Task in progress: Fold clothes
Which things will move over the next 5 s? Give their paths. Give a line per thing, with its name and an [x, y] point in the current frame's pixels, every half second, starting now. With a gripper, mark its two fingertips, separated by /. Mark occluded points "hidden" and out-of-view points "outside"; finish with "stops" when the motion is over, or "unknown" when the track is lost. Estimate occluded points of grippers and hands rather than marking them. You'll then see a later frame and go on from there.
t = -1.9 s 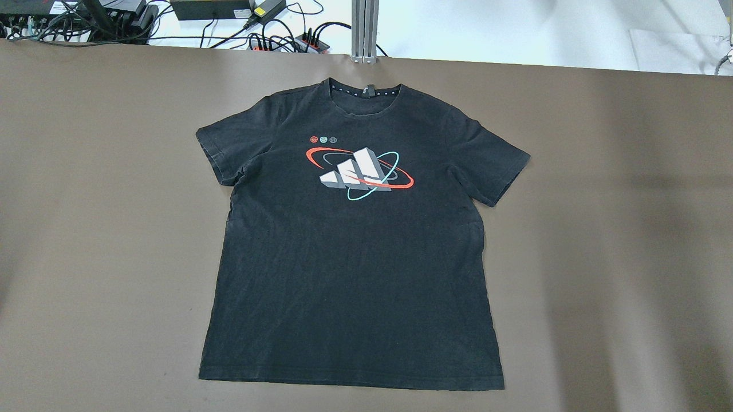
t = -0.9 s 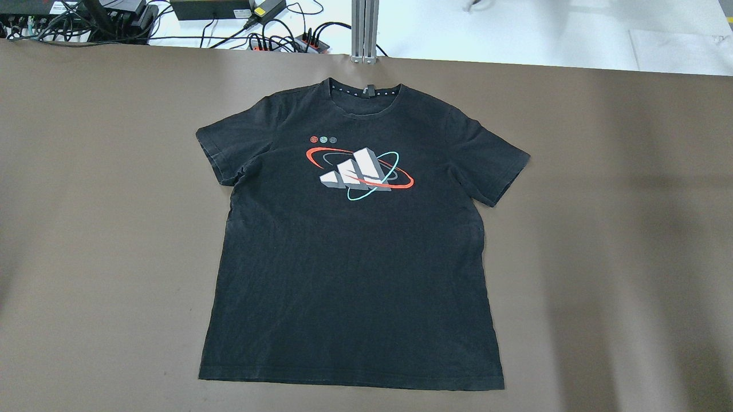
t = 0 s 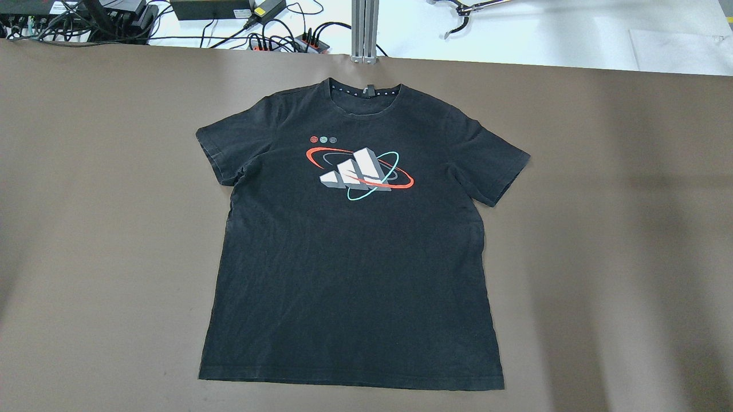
metal reacher tool: [493, 3] [487, 6] [486, 4] [479, 2] [470, 2] [472, 2] [480, 2] [479, 3] [465, 4] [485, 6] [504, 5]
robot's left gripper: outside outside outside outside outside [28, 57]/[67, 71] [104, 89]/[137, 96] [170, 119]/[200, 122] [185, 129]/[213, 132] [194, 135]/[217, 138] [198, 127]/[205, 128]
robot's right gripper: outside outside outside outside [729, 131]/outside [622, 125]/[665, 116] [564, 130]/[603, 125] [552, 132]/[589, 128] [550, 135]/[587, 131] stops

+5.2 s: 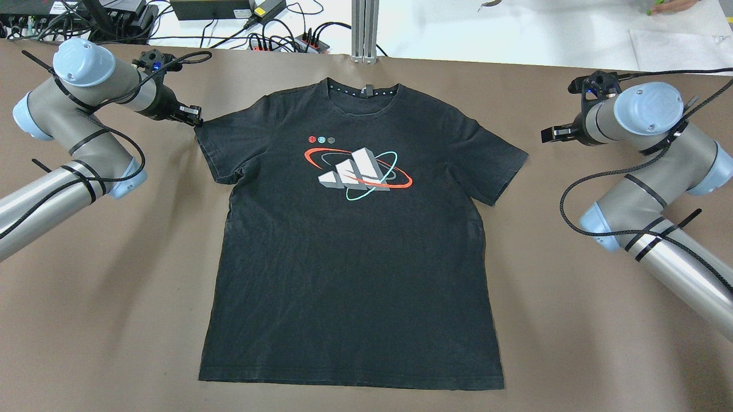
metal reacher tool: [495, 1] [493, 1] hidden [527, 8] [521, 9] [507, 10] [504, 11] [504, 11] [504, 11] [504, 11] [518, 9]
robot's left gripper: [196, 123]/[203, 124] [193, 124]/[200, 125] [192, 123]/[200, 124] [196, 129]/[208, 131] [201, 131]/[206, 131] [213, 115]/[213, 115] [264, 107]/[265, 107] [324, 132]/[325, 132] [323, 140]/[337, 138] [315, 139]/[350, 134] [314, 139]/[349, 135]
robot's right gripper: [548, 138]/[585, 133] [548, 139]/[586, 134] [549, 139]/[586, 134] [548, 140]/[585, 135] [547, 140]/[584, 136] [547, 140]/[584, 135] [543, 143]/[580, 138] [542, 145]/[579, 140] [540, 145]/[577, 140] [520, 143]/[555, 142] [511, 146]/[543, 150]

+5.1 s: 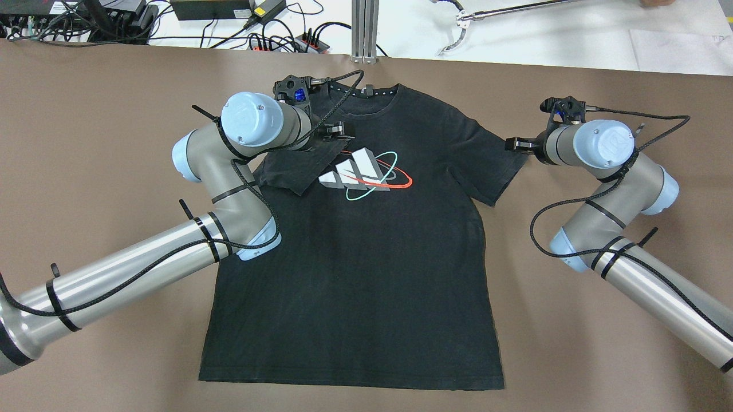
robot's left gripper: [314, 139]/[349, 135] [314, 140]/[349, 136] [314, 139]/[348, 135] [312, 130]/[347, 125] [284, 119]/[318, 115] [275, 118]/[309, 114] [271, 115]/[305, 111] [271, 114]/[305, 111] [263, 129]/[297, 124] [248, 195]/[281, 183] [218, 282]/[251, 268]
robot's right gripper: [511, 147]/[542, 151] [515, 151]/[534, 154] [520, 156]/[520, 156] [504, 141]/[504, 141] [448, 115]/[448, 115] [403, 129]/[403, 129] [383, 125]/[384, 126] [376, 126]/[390, 130] [393, 141]/[431, 147] [413, 200]/[451, 208] [425, 269]/[461, 287]

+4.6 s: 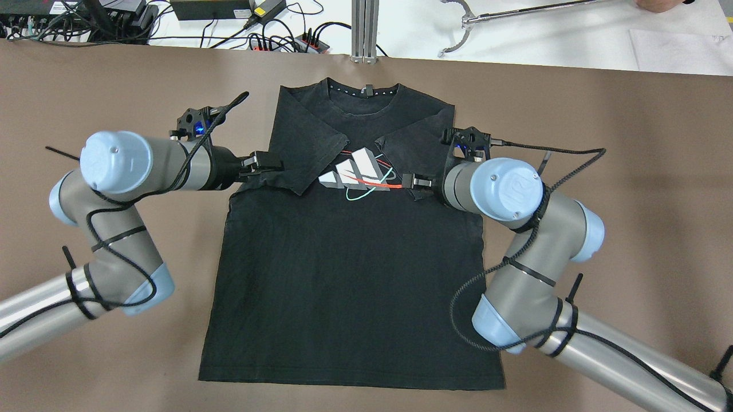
metal reacher tool: [533, 9] [513, 8] [490, 11] stops
robot's left gripper: [245, 217]/[277, 204] [209, 300]/[242, 286] [186, 367]/[222, 353] [186, 384]/[222, 371] [206, 380]/[228, 372] [199, 379]/[220, 371] [202, 377]/[216, 372] [209, 372]/[210, 372] stops
robot's right gripper: [414, 218]/[451, 228] [431, 286]/[467, 305] [474, 333]/[506, 352] [483, 338]/[514, 358] [481, 338]/[513, 358] [478, 338]/[510, 358] [479, 338]/[511, 358] [483, 341]/[514, 360] [490, 360]/[522, 379] [490, 373]/[510, 385] [491, 380]/[499, 384]

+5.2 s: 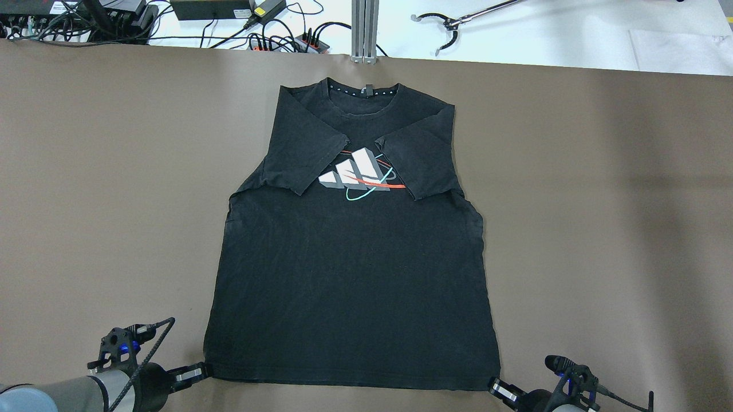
black T-shirt: [355, 245] [356, 239] [356, 229] [356, 201] [355, 210] [346, 283] [345, 315] [346, 294] [346, 265] [346, 242] [345, 238]
metal reacher tool: [487, 11] [487, 11] [487, 11] [487, 11] [487, 11] [487, 11] [487, 11] [476, 9] [458, 6] [444, 3] [447, 4]
robot's left gripper: [212, 370]/[213, 369] [208, 341]/[209, 340] [207, 266]/[208, 266] [197, 202]/[198, 202] [180, 266]/[182, 266] [132, 405]/[134, 405] [136, 378]/[138, 378] [170, 240]/[172, 240] [174, 184]/[176, 184] [205, 147]/[206, 147] [218, 135]/[220, 135]
robot's right gripper: [493, 382]/[493, 382] [483, 369]/[484, 369] [477, 293]/[478, 293] [489, 250]/[490, 250] [493, 327]/[494, 327] outside outside [537, 313]/[538, 313] [534, 244]/[535, 244] [519, 217]/[520, 217] [507, 204]/[508, 204]

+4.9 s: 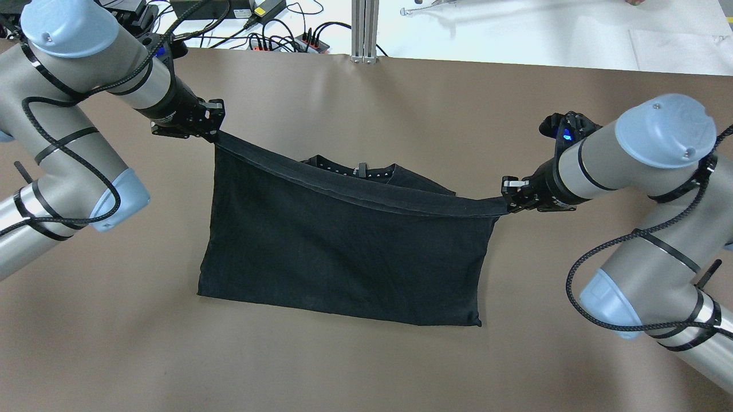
black T-shirt: [345, 238] [344, 236] [344, 235] [344, 235] [344, 235] [344, 235] [344, 235] [343, 235] [341, 235] [330, 227] [322, 201]
metal reacher tool: [444, 3] [455, 6] [466, 9] stops
robot's left gripper: [215, 138]/[217, 137] [225, 135]/[226, 135] [244, 137]/[245, 137] [231, 127]/[249, 124] [185, 168]/[221, 166] [164, 245]/[196, 247] [194, 274]/[224, 274] [205, 276]/[217, 276] [193, 258]/[195, 258] [202, 165]/[204, 165] [243, 92]/[245, 92]
robot's right gripper: [510, 206]/[511, 206] [496, 197]/[497, 198] [485, 189]/[488, 190] [468, 181]/[499, 186] [463, 187]/[503, 191] [453, 200]/[493, 204] [453, 200]/[492, 204] [452, 202]/[492, 205] stops

